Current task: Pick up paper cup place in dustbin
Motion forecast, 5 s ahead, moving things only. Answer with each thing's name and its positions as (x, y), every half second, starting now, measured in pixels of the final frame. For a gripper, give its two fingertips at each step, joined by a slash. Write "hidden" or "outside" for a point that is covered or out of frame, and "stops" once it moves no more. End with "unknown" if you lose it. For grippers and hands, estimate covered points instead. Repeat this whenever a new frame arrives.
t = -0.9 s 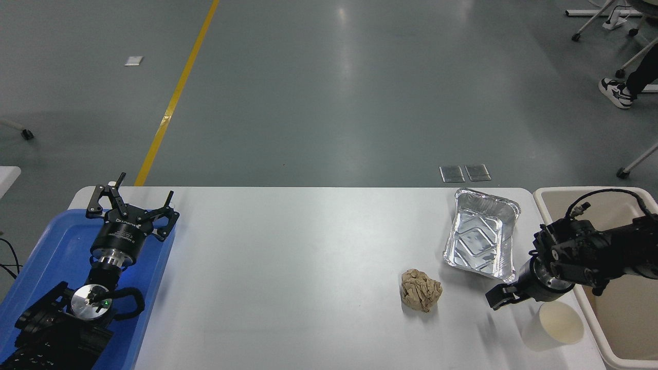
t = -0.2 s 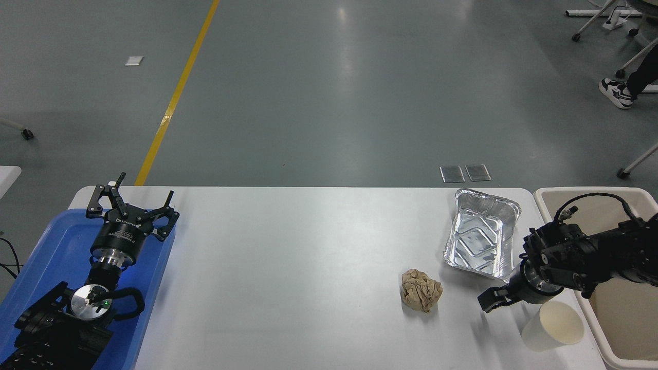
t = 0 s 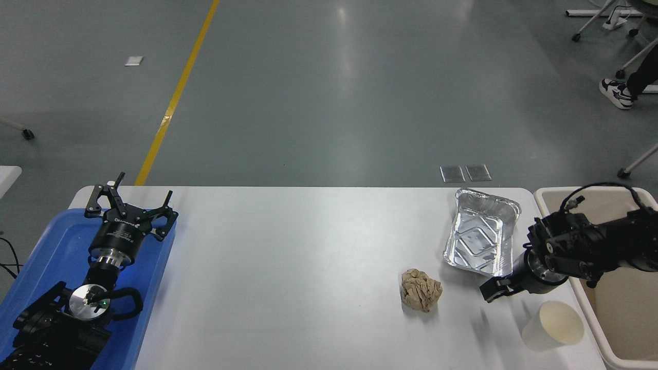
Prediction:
white paper cup: (553, 327) (553, 327) (553, 327) (553, 327) (553, 327) (553, 327) (554, 326) (560, 316) (586, 267) (617, 218) (652, 195)
robot's right gripper: (493, 301)/(532, 293) (529, 253)/(575, 248) (559, 214)/(613, 214) (588, 233)/(649, 233) (609, 290)/outside (584, 315)/(635, 317) (573, 326)/(597, 327) (581, 328)/(581, 328) (606, 294)/(606, 294) (642, 218)/(642, 218) outside

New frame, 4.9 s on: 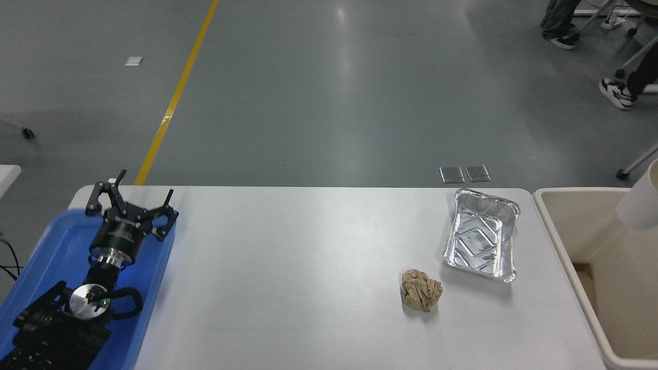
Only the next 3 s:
white paper cup: (652, 195) hidden (634, 259) (609, 280) hidden hidden hidden
robot's right gripper: outside outside outside (610, 280)/(656, 305) (637, 245)/outside (586, 192)/(639, 202) (493, 217)/(544, 221)

